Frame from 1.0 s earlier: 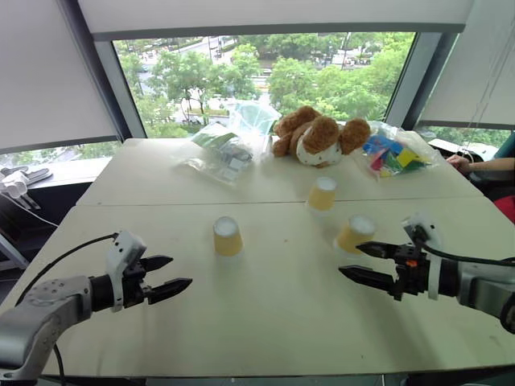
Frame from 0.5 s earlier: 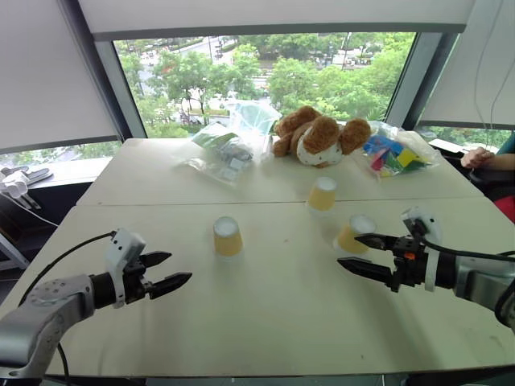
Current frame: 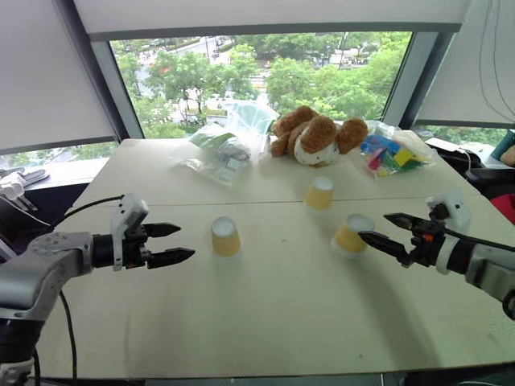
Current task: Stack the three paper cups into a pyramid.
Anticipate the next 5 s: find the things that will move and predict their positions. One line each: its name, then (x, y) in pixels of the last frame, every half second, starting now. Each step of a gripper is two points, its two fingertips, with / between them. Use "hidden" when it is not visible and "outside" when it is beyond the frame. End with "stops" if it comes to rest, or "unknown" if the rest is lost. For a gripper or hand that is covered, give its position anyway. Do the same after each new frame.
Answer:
yellow paper cup: (352, 236) (352, 234) (352, 232) (350, 235) (349, 237) (322, 237) (304, 242) (288, 245) (283, 245) stops
yellow paper cup: (319, 195) (319, 195) (318, 195) (318, 195) (318, 195) (318, 195) (319, 195) (314, 195) (308, 195) (308, 192) (312, 190)
left gripper: (196, 252)/(181, 228) (206, 265)/(192, 240) (208, 263)/(193, 240) (210, 261)/(194, 239) (212, 260)/(195, 238) (212, 261)/(194, 240) (212, 263)/(194, 242) (210, 257)/(193, 236) (206, 258)/(188, 238) (203, 257)/(183, 239) (206, 259)/(187, 240)
right gripper: (357, 233)/(383, 216) (338, 221)/(364, 209) (338, 220)/(365, 207) (338, 223)/(363, 212) (338, 225)/(361, 216) (322, 207)/(345, 198) (315, 192)/(338, 181) (320, 190)/(347, 182) (301, 185)/(325, 177) (299, 187)/(318, 178) (305, 186)/(325, 178)

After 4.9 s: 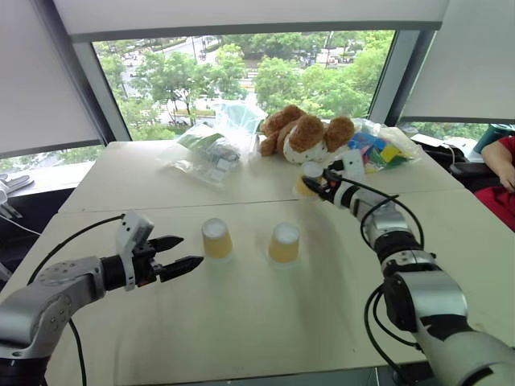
yellow paper cup: (283, 245) (283, 245) (287, 245) (287, 245) (288, 245) (290, 246) (291, 246) stops
yellow paper cup: (309, 181) (325, 224) (321, 242) (321, 244) (321, 246) (323, 247) (326, 248) (328, 248) stops
yellow paper cup: (216, 240) (216, 240) (221, 239) (222, 239) (224, 239) (225, 239) (227, 239) (243, 229) (283, 206) (315, 203) (320, 216)
left gripper: (204, 257)/(184, 239) (215, 266)/(198, 244) (216, 266)/(200, 244) (214, 263)/(197, 242) (216, 253)/(199, 234) (227, 243)/(212, 226) (238, 233)/(226, 218) (257, 220)/(247, 204) (300, 196)/(288, 179) (334, 194)/(326, 176) (341, 210)/(336, 191)
right gripper: (302, 178)/(321, 170) (318, 221)/(340, 211) (312, 236)/(335, 227) (308, 246)/(335, 233) (310, 254)/(335, 235) (311, 258)/(334, 236) (312, 263)/(333, 237) (324, 264)/(345, 237) (352, 261)/(376, 238) (366, 268)/(393, 246) (367, 270)/(395, 249)

